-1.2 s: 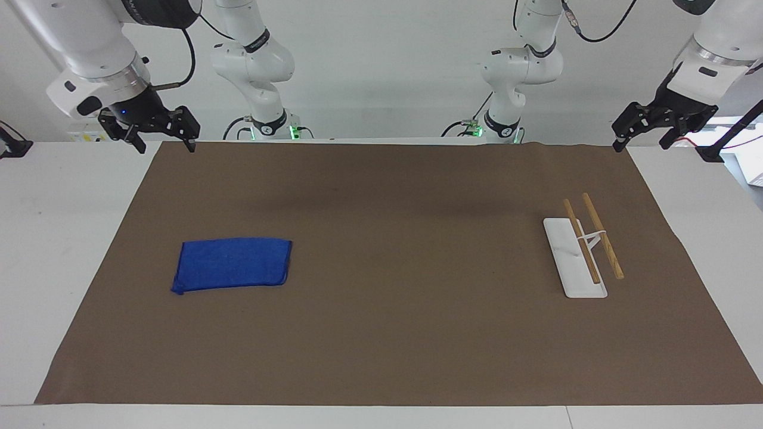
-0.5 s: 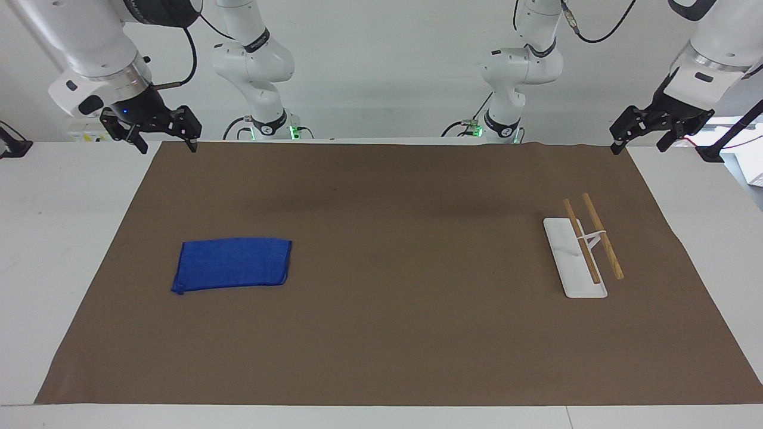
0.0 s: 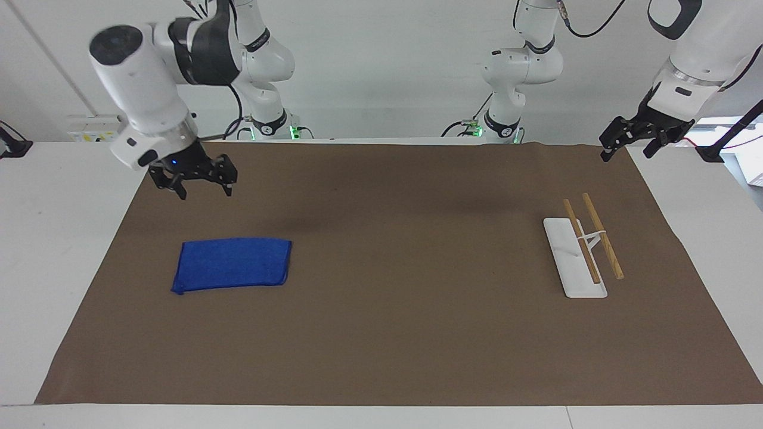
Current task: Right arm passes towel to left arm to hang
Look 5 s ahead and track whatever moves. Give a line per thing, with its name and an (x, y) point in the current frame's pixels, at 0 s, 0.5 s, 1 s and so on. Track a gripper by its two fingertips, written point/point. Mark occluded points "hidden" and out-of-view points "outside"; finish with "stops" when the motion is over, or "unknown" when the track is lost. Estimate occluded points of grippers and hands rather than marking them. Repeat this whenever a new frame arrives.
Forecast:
blue towel: (232, 263) (232, 263) (232, 263) (232, 263) (232, 263) (242, 262) (304, 243) (387, 216) (426, 205) (435, 201) (435, 201)
robot's left gripper: (609, 157)/(648, 153) (616, 145)/(653, 137) (605, 145)/(643, 138) (602, 146)/(641, 139) (602, 156)/(640, 149) (597, 170)/(634, 164) (591, 185)/(625, 175) (526, 208)/(543, 186) (469, 214)/(479, 188) (467, 215)/(475, 196) (461, 210)/(465, 202)
robot's right gripper: (185, 196)/(227, 192) (217, 245)/(252, 244) (217, 256)/(248, 253) (222, 256)/(248, 254) (230, 256)/(241, 255) (240, 252)/(242, 251) (295, 230)/(298, 230) (385, 200)/(388, 201) (432, 189)/(433, 191) stops

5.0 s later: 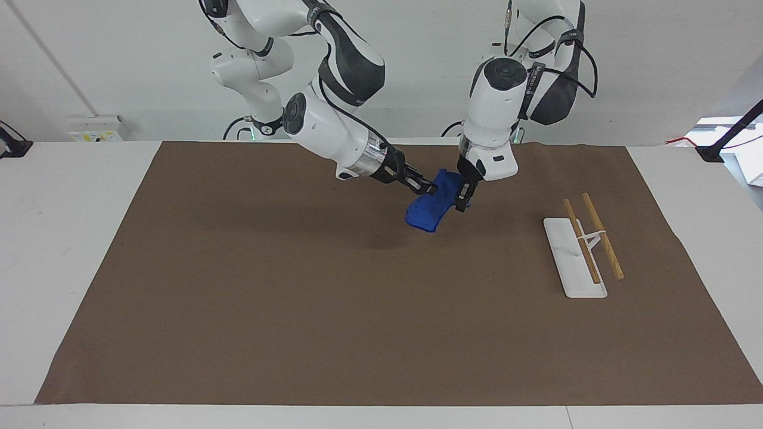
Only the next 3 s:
blue towel: (435, 201) (438, 202) (484, 225) (558, 239) (600, 241) (602, 243) (593, 248)
robot's left gripper: (461, 210)/(465, 202) (466, 207)/(466, 206) (498, 204)/(498, 203) (610, 219)/(611, 219) (667, 220)/(667, 219) (669, 231)/(669, 230) (658, 228)/(664, 215)
robot's right gripper: (432, 189)/(434, 191) (433, 189)/(435, 191) (403, 202)/(423, 207) (278, 240)/(314, 242) (186, 172)/(232, 175) (152, 139)/(199, 142) (146, 144)/(192, 147)

